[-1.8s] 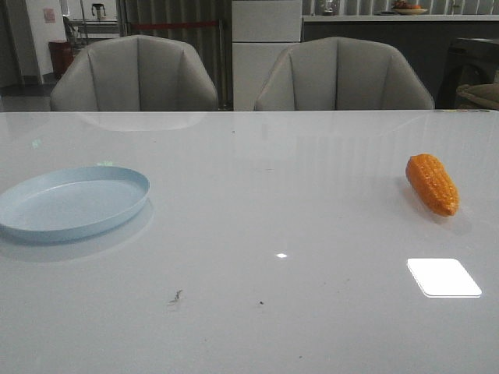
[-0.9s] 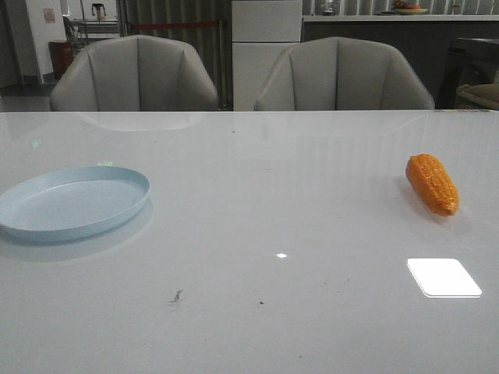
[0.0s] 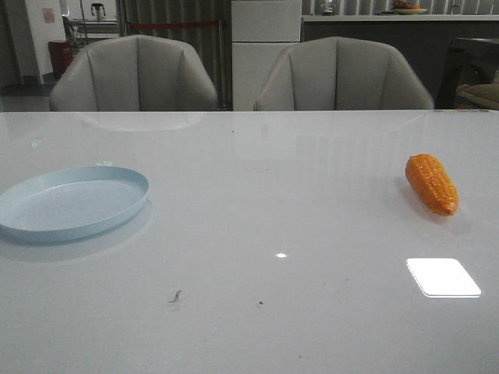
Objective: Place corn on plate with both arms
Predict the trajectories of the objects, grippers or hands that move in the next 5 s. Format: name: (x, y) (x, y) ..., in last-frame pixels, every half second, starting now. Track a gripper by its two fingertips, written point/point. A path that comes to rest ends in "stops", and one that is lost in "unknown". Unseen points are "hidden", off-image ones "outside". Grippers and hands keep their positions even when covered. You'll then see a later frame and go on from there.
light blue plate: (72, 203) (72, 203) (72, 203) (72, 203) (72, 203) (72, 203) (72, 203) (72, 203) (72, 203) (74, 203) (120, 195)
robot's left gripper: outside outside outside outside outside outside outside/(13, 197) outside/(21, 196) outside/(19, 215) (5, 215)/(16, 214) (54, 193)/(63, 191)

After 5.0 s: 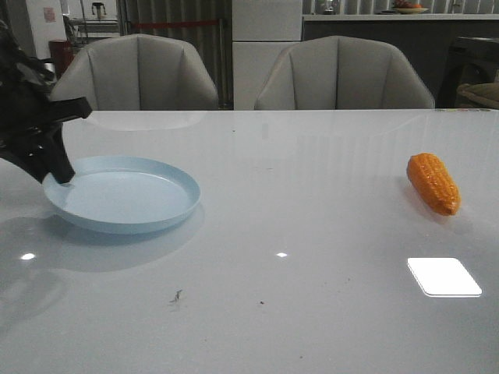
light blue plate: (122, 195) (197, 211) (240, 224) (235, 231) stops
orange corn cob: (433, 185) (433, 185) (433, 185) (433, 185) (433, 185) (433, 185) (433, 185) (433, 185) (433, 185) (435, 184) (432, 172)
robot's left gripper: (56, 193)/(65, 191) (162, 202)/(171, 201) (172, 204)/(184, 204) (161, 195)/(193, 195) (112, 19)/(137, 19) outside outside outside stops
robot's right gripper: outside outside outside outside outside outside outside (459, 88)/outside (426, 131)/(468, 134) (417, 184)/(457, 187) (416, 189)/(455, 193)

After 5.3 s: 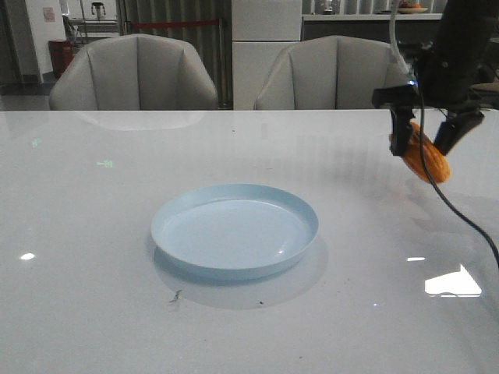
orange corn cob: (420, 153) (297, 114) (225, 141) (228, 196) (233, 205) (239, 204) stops
robot's right gripper: (397, 159)/(432, 161) (272, 118)/(304, 117) (199, 147)/(235, 142) (201, 208)/(236, 201) (192, 204)/(235, 196) (217, 34)/(263, 32) outside outside outside outside outside

